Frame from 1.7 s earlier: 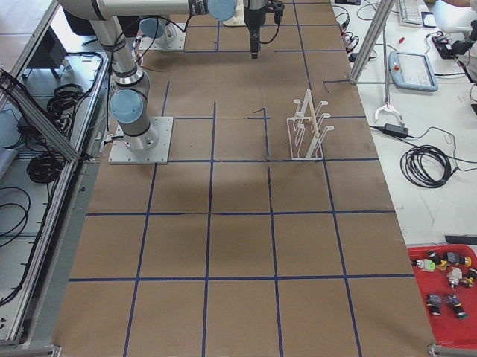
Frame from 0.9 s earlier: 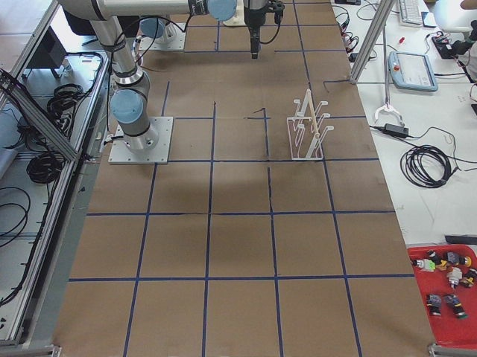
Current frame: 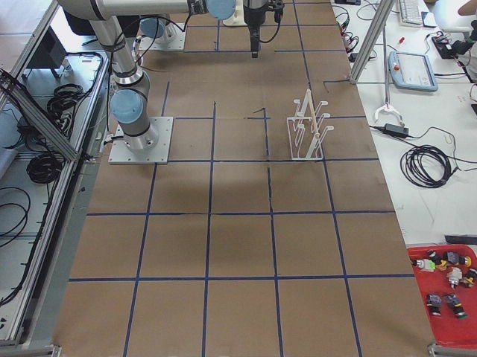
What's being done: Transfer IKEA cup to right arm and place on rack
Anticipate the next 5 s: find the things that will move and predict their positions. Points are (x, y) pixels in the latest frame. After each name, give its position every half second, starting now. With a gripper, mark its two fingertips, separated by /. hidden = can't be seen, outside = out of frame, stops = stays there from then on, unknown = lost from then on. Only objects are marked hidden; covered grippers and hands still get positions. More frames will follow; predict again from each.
robot's left gripper: outside outside outside outside outside (257, 2)/(257, 10) (253, 10)/(254, 18) (253, 11)/(253, 19) (254, 14)/(254, 17) (258, 6)/(258, 6) outside
robot's right gripper: (255, 43)/(255, 57) (256, 42)/(255, 57) (261, 41)/(261, 57) (267, 35)/(267, 53) (273, 24)/(269, 46) (273, 15)/(267, 37) (273, 12)/(265, 34) (273, 14)/(265, 35) stops

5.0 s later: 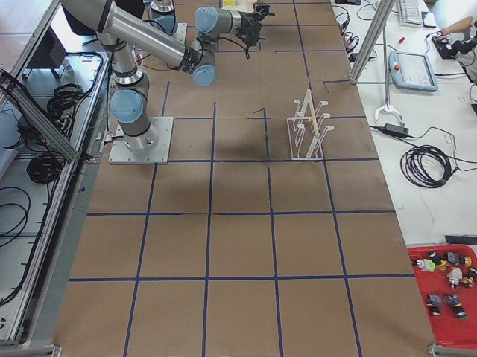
light blue cup: hidden hidden (292, 1) (286, 5) (278, 11) (274, 14) (271, 17) stops
robot's left gripper: outside outside outside (284, 3)/(284, 3) (271, 10)/(270, 11) (266, 14)/(266, 14) stops
robot's right gripper: (274, 16)/(266, 37) (274, 15)/(266, 37) (274, 16)/(266, 37) (274, 16)/(266, 37) (275, 17)/(265, 37) (270, 16)/(260, 35) (267, 17)/(255, 34) (272, 16)/(260, 32) (279, 13)/(266, 30) stops

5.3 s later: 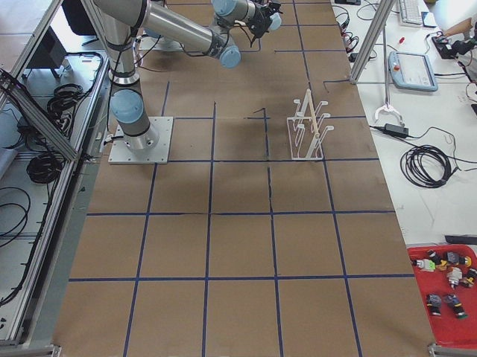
light blue cup: (271, 19) (271, 19) (271, 19) (272, 19) (283, 26) (302, 38) (315, 55) (323, 70) (327, 80) (330, 90) (330, 93)
robot's left gripper: (263, 16)/(263, 16) (263, 16)/(263, 16) (265, 15)/(263, 15) (270, 12)/(259, 12) (277, 2)/(264, 3) (285, 0)/(279, 3) (286, 6)/(286, 13) outside/(274, 6) outside outside outside
robot's right gripper: (282, 15)/(269, 31) (281, 16)/(271, 30) (280, 17)/(272, 29) (281, 17)/(272, 28) (287, 21)/(278, 33) (310, 31)/(302, 45) (325, 47)/(322, 64) (333, 66)/(333, 80) (340, 80)/(340, 92) (338, 83)/(338, 94) (337, 86)/(338, 97)

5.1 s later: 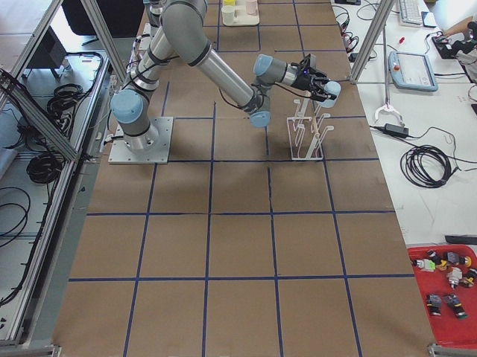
light blue cup: (329, 94) (327, 100) (324, 106) (322, 111) stops
cream white cup: (228, 15) (228, 15) (228, 15) (228, 15) hidden hidden hidden hidden hidden hidden (283, 6)
robot's left gripper: outside outside/(231, 2) (230, 12)/(229, 20) (229, 15)/(228, 22) (229, 14)/(229, 20) (233, 12)/(233, 12) outside outside outside outside (277, 4)/(277, 4)
robot's right gripper: (336, 86)/(337, 98) (332, 89)/(332, 101) (330, 86)/(330, 102) (329, 68)/(330, 84) (313, 27)/(316, 43) (290, 6)/(290, 27) outside/(276, 23) (274, 5)/(268, 27) (273, 5)/(268, 28) (274, 8)/(267, 30) (275, 13)/(265, 31)

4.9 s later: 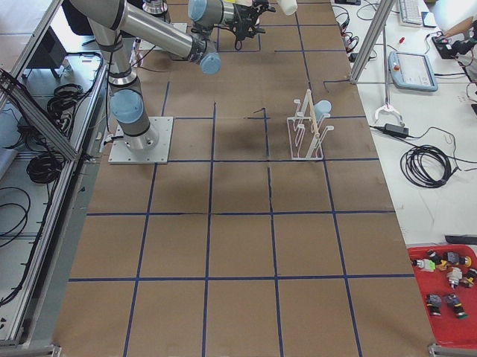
cream white cup: (287, 4) (272, 13) (266, 17) (262, 20) (262, 20) (263, 20) (263, 20) stops
robot's left gripper: outside (265, 12)/(265, 12) (259, 15)/(258, 15) (256, 17)/(255, 17) (256, 17)/(255, 17) (256, 17)/(255, 17) (256, 17)/(255, 17) (256, 17)/(255, 17) (257, 17)/(255, 17) (260, 16)/(252, 16) (266, 11)/(250, 11)

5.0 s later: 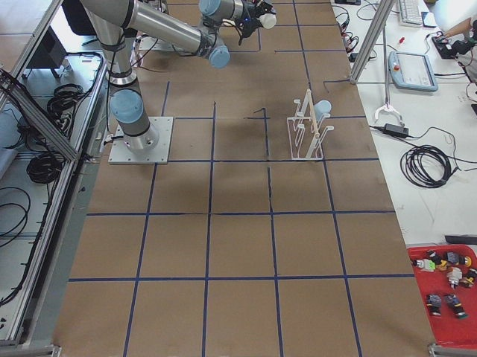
cream white cup: (267, 19) (278, 31) (291, 44) (306, 64) (322, 83) (331, 97) (338, 110) (340, 119) (334, 124) (330, 130) (326, 136)
robot's left gripper: (266, 11)/(250, 11) outside outside (276, 2)/(277, 8) outside/(258, 2) outside outside outside stops
robot's right gripper: (278, 17)/(269, 28) (289, 26)/(280, 39) (301, 40)/(293, 55) (308, 65)/(302, 80) (326, 78)/(322, 92) (348, 95)/(345, 109) (355, 105)/(353, 118) (348, 112)/(345, 125) (340, 117)/(338, 130) (339, 114)/(335, 132) (340, 112)/(337, 129)

